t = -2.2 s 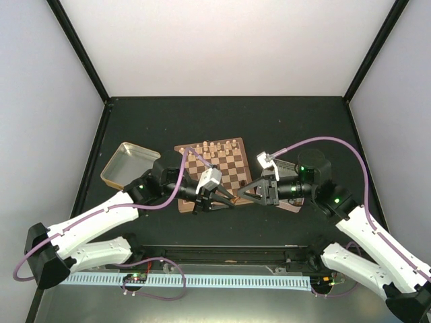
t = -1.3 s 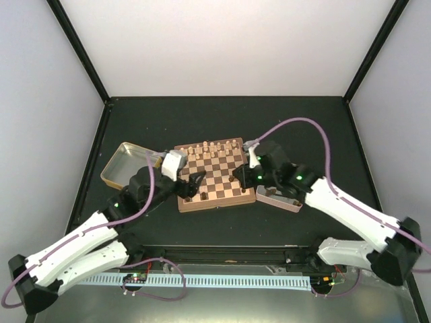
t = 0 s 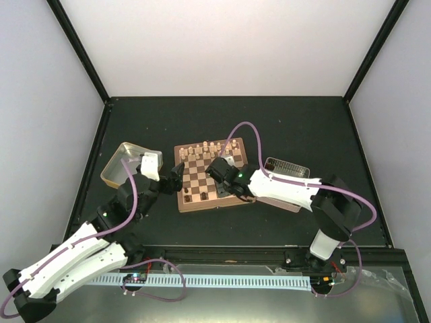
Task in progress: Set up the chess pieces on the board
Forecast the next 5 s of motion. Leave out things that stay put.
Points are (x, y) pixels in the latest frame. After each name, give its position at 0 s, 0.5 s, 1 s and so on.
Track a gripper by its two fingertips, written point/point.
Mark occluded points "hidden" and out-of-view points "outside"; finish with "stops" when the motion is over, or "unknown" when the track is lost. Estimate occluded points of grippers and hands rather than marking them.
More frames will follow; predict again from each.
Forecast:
robot's left gripper: (160, 160)/(184, 164) (161, 161)/(185, 164) (162, 161)/(186, 165) (162, 161)/(186, 165) (159, 162)/(183, 164) (140, 165)/(164, 161) stops
robot's right gripper: (222, 185)/(232, 182) (224, 190)/(231, 188) (226, 191)/(230, 190) (226, 193)/(232, 191) (220, 186)/(230, 183) (198, 192)/(211, 186) (203, 193)/(206, 192) (218, 188)/(220, 187) (219, 190)/(221, 189) (217, 192)/(223, 190) (214, 190)/(222, 187)

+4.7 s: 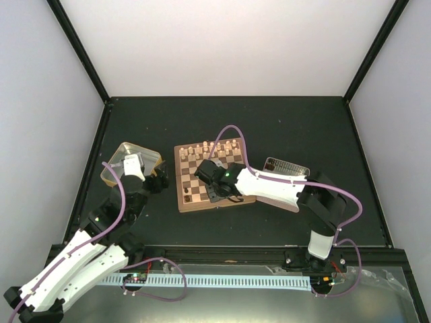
robot's left gripper: (143, 166)/(166, 162) (143, 166)/(166, 162) (153, 164)/(175, 163) (161, 162)/(182, 163) stops
robot's right gripper: (215, 192)/(223, 189) (214, 189)/(223, 187) (258, 169)/(269, 170) (281, 187)/(295, 191) (285, 190)/(292, 192) (290, 189)/(292, 189) (268, 170)/(270, 171) (233, 177)/(234, 177) (232, 182)/(235, 181) (236, 170)/(244, 169) (280, 186)/(291, 188)

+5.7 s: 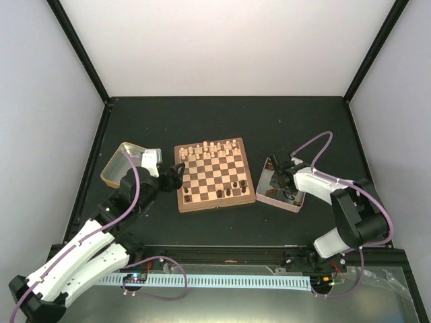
dark chess pawn: hidden hidden hidden (225, 169) (218, 172) (218, 169) (216, 158) (215, 155) (218, 162) hidden hidden
dark brown chess piece: hidden hidden hidden (225, 165) (219, 168) (218, 166) (214, 156) (212, 153) (209, 155) hidden hidden
robot's left gripper: (162, 164)/(184, 164) (164, 164)/(186, 165) (183, 162)/(202, 164) (209, 162)/(219, 161) (217, 166)/(220, 166) (216, 162)/(218, 161) (212, 150)/(212, 149) (209, 147)/(209, 146) (207, 149)/(208, 149) (178, 158)/(180, 158) (156, 168)/(159, 169)
robot's right gripper: (281, 182)/(287, 185) (283, 181)/(286, 183) (261, 165)/(264, 165) (224, 171)/(225, 169) (217, 174)/(218, 172) (212, 175)/(218, 165) (219, 156)/(220, 158) (218, 154)/(218, 157) (220, 160)/(220, 160) (225, 176)/(226, 176) (208, 183)/(209, 183)

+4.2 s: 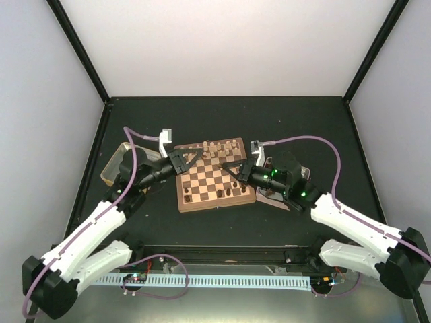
dark chess pawn: (220, 166) hidden hidden hidden hidden hidden (195, 190) hidden hidden (195, 190) hidden
dark brown chess piece: (204, 156) hidden hidden hidden hidden hidden (173, 180) (193, 176) (198, 179) (201, 185) (203, 191)
robot's left gripper: (201, 151)/(202, 151) (164, 161)/(167, 161) (156, 173)/(159, 173) (156, 173)/(159, 174) (156, 173)/(159, 174) (156, 173)/(159, 174) (170, 173)/(172, 174) (191, 169)/(192, 169) (188, 172)/(194, 174) (195, 181)/(199, 186) (199, 188)/(200, 191)
robot's right gripper: (223, 165)/(224, 166) (219, 180)/(220, 180) (205, 190)/(206, 189) (200, 189)/(202, 189) (195, 188)/(199, 187) (192, 187)/(197, 184) (197, 179)/(209, 172) (184, 184)/(192, 173) (193, 181)/(194, 178) (200, 193)/(201, 190) (199, 196)/(200, 193)

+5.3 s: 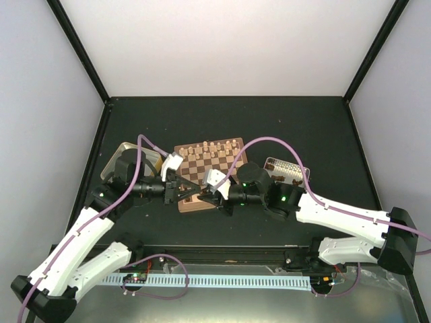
dark brown chess piece: (203, 191) (197, 184) hidden hidden hidden hidden hidden hidden hidden (204, 196) (204, 196)
robot's left gripper: (199, 188)/(200, 189) (190, 175)/(191, 176) (198, 185)/(200, 185) (203, 189)/(205, 190) (202, 170)/(204, 170) (199, 170)/(201, 171) (203, 192)/(205, 193) (203, 193)/(205, 193) (200, 191)/(208, 194) (192, 169)/(206, 172) (179, 161)/(196, 165)
robot's right gripper: (199, 196)/(200, 193) (219, 190)/(232, 178) (240, 174)/(257, 172) (241, 177)/(256, 176) (241, 177)/(257, 176) (241, 177)/(257, 176) (241, 178)/(257, 177) (241, 178)/(257, 177) (241, 178)/(257, 177) (258, 174)/(274, 176) (277, 177)/(289, 181)

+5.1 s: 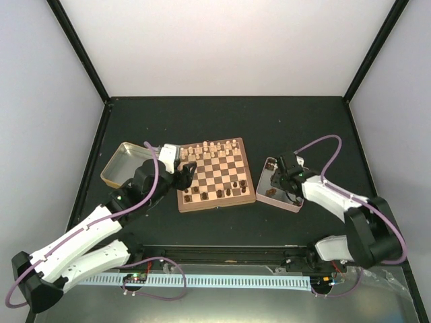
tall dark chess piece: (270, 166) (270, 166) hidden hidden hidden (249, 166) (229, 184) (224, 190) (218, 189) hidden hidden
robot's left gripper: (180, 160)/(196, 164) (180, 161)/(197, 165) (181, 162)/(197, 166) (182, 162)/(199, 166) (185, 164)/(202, 169) (202, 166)/(215, 172) (216, 177)/(222, 183) (224, 187)/(225, 188) (217, 181)/(218, 182) (206, 185)/(209, 186) (211, 188)/(214, 189)
robot's right gripper: (276, 178)/(287, 182) (271, 172)/(283, 179) (272, 173)/(282, 177) (271, 179)/(279, 182) (275, 177)/(278, 178) (242, 172)/(243, 171) (231, 194)/(231, 191) (225, 197)/(225, 195) (228, 196)/(233, 180) (245, 173)/(261, 166) (248, 173)/(264, 167)

